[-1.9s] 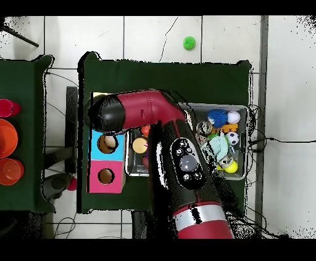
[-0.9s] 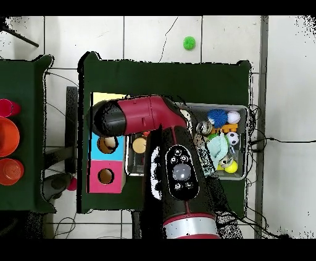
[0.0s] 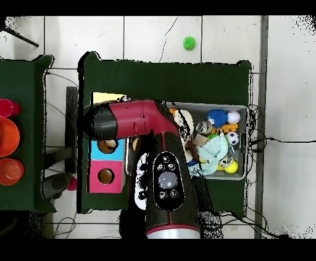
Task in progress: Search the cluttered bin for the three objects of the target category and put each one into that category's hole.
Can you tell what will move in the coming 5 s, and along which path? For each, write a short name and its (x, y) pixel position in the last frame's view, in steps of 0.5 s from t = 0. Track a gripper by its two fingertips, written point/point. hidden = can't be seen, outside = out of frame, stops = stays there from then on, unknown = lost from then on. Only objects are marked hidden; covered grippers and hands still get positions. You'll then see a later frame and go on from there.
small multicolored patterned toy: (124, 101) (120, 102) (121, 102) (121, 101) (121, 100) (118, 97) (117, 96) (116, 97) (115, 98) (115, 101) (114, 103)
gripper: (124, 107)/(124, 107) (118, 108)/(118, 108) (118, 108)/(118, 108) (120, 107)/(120, 107) (120, 107)/(120, 107) (118, 103)/(118, 103) (117, 101)/(117, 101) (117, 102)/(117, 102) (114, 103)/(114, 103) (114, 106)/(114, 106) (115, 107)/(115, 107)

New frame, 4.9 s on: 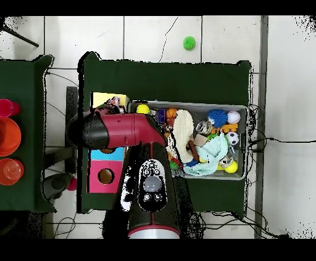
small multicolored patterned toy: (115, 102) (114, 103) (114, 104) (113, 105) (113, 106) (112, 105) (111, 105) (109, 107) stops
gripper: (115, 107)/(115, 107) (115, 107)/(115, 107) (114, 107)/(114, 107) (116, 109)/(116, 109) (116, 110)/(116, 110) (115, 109)/(115, 109) (113, 109)/(113, 109) (107, 110)/(110, 110) (103, 111)/(113, 110) (103, 117)/(113, 116) (97, 119)/(108, 118)

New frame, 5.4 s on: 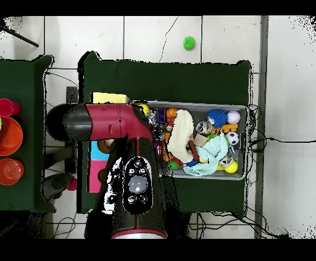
gripper: (98, 111)/(105, 110) (103, 109)/(103, 109) (103, 103)/(103, 103) (104, 93)/(104, 93) (106, 93)/(106, 93) (110, 93)/(110, 93) (110, 93)/(110, 93) (114, 92)/(114, 92) (117, 94)/(117, 94) (116, 99)/(116, 99) (113, 101)/(113, 101)

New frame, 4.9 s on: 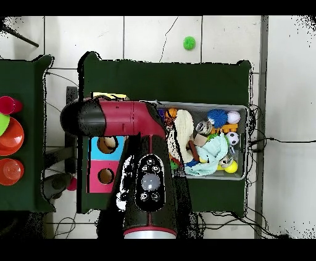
gripper: (114, 101)/(114, 101) (112, 102)/(112, 102) (111, 108)/(111, 108) (112, 110)/(112, 110) (112, 111)/(112, 111) (108, 110)/(108, 110) (107, 111)/(107, 111) (109, 112)/(109, 112) (112, 113)/(112, 113) (114, 112)/(114, 112) (115, 109)/(115, 109)

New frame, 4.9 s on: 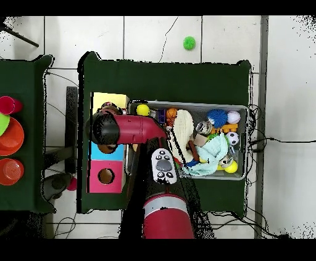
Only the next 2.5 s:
gripper: (115, 109)/(115, 109) (114, 110)/(114, 110) (114, 110)/(114, 110) (112, 114)/(112, 114) (110, 114)/(110, 114) (116, 100)/(116, 100)

